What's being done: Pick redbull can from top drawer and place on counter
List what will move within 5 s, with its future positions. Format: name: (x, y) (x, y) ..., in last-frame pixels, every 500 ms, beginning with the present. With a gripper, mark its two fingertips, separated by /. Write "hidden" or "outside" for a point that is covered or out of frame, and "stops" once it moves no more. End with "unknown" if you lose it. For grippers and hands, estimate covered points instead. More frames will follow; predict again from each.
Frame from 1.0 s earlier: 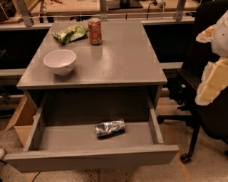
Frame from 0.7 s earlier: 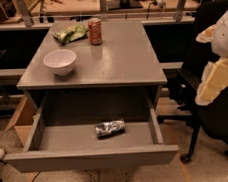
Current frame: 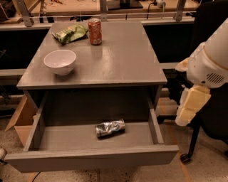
robot gripper with yellow fingers: (180, 123)/(176, 68) (172, 129)/(169, 76) (164, 136)/(163, 84) (154, 140)/(154, 91) (142, 140)/(142, 95) (129, 141)/(130, 100) (121, 139)/(123, 101) (118, 139)/(120, 102) (116, 142)/(118, 104) (114, 145)/(116, 108) (114, 145)/(114, 111)

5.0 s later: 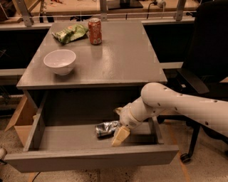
dented silver Red Bull can: (110, 128) (110, 129) (109, 133) (109, 133) (110, 133) (118, 131) (135, 134) (139, 144) stops
robot gripper with yellow fingers: (114, 145)/(114, 111) (110, 143)/(111, 117) (107, 135)/(108, 125) (108, 134)/(109, 124) (109, 132)/(109, 123) (113, 125)/(112, 119) (118, 114)/(117, 112) (118, 114)/(117, 112) (117, 114)/(116, 112) (118, 117)/(117, 110) (124, 126)/(123, 104)

